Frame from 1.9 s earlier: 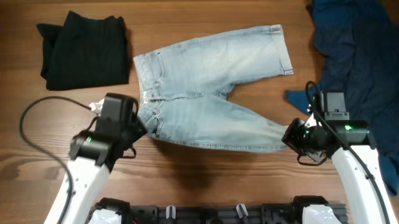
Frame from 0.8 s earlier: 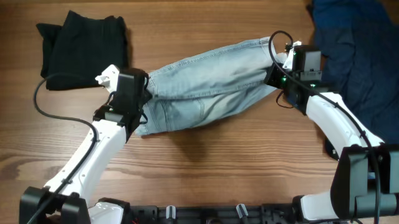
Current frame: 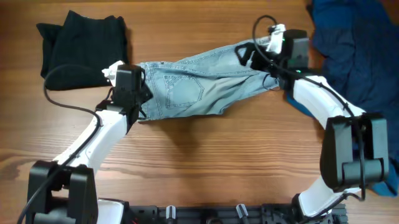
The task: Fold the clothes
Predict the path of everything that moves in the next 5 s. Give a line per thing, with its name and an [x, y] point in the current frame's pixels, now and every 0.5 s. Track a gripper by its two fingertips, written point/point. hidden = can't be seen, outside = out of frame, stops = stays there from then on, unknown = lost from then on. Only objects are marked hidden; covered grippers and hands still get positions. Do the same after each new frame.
light blue denim shorts: [203, 83] [203, 83] [203, 83] [203, 83] [203, 83] [203, 83] [203, 83] [204, 79] [204, 79] [205, 79] [213, 82]
robot's left gripper: [134, 89]/[136, 87] [138, 95]/[140, 94] [138, 95]/[140, 94] [137, 94]/[140, 93] [137, 94]/[140, 93] [137, 95]/[140, 93] [137, 95]/[140, 93] [137, 95]/[140, 93] [138, 102]/[143, 99] stops
robot's right gripper: [235, 50]/[256, 55] [221, 70]/[235, 77] [224, 46]/[224, 46] [225, 62]/[241, 71] [249, 62]/[263, 73] [256, 67]/[262, 72] [259, 58]/[260, 59] [255, 43]/[274, 58] [274, 60]/[294, 66] [274, 65]/[292, 70] [285, 77]/[285, 77]

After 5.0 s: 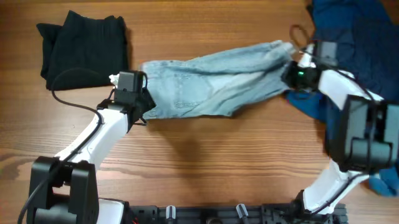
light blue denim shorts: [213, 82] [207, 86] [202, 89] [199, 91] [200, 91] [202, 94] [201, 95] [200, 92] [185, 69] [124, 27] [77, 32]
robot's left gripper: [139, 101]/[143, 99] [139, 101]/[144, 99] [121, 88]/[125, 84] [122, 90]/[127, 87] [149, 87]/[155, 85] [167, 91]/[172, 89] [144, 96]/[159, 87] [167, 92]/[179, 87] [154, 67]/[154, 66] [101, 14]/[102, 13] [63, 50]/[63, 48]
robot's right gripper: [285, 77]/[285, 77] [244, 76]/[245, 76] [187, 85]/[188, 84] [212, 71]/[235, 72] [234, 84]/[234, 84] [230, 114]/[230, 114] [218, 80]/[235, 79] [219, 82]/[236, 82] [238, 73]/[255, 75] [240, 77]/[259, 80] [240, 77]/[259, 81]

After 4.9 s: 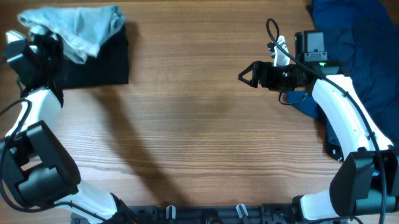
light blue denim shorts: [76, 30] [79, 40] [83, 50] [84, 54] stops
robot's left gripper: [54, 34]/[55, 33] [74, 100]/[72, 72] [48, 79]/[56, 52] [98, 105]/[135, 111] [97, 105]/[135, 113] [98, 86]/[140, 102] [112, 113]/[143, 117] [117, 120]/[146, 122] stops
robot's right gripper: [240, 77]/[259, 81] [240, 77]/[259, 81] [242, 77]/[260, 80] [315, 66]/[362, 68] [320, 70]/[365, 75] [291, 80]/[326, 78] [286, 71]/[318, 70] [285, 71]/[318, 70] [286, 70]/[320, 68] [323, 44]/[377, 40] [292, 106]/[329, 104]

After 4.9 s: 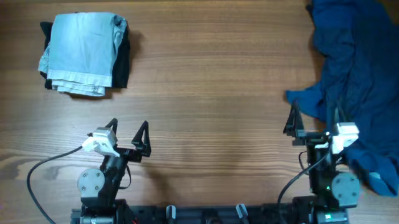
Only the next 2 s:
robot's right gripper: [296, 101]/[334, 100] [282, 114]/[315, 113] stops

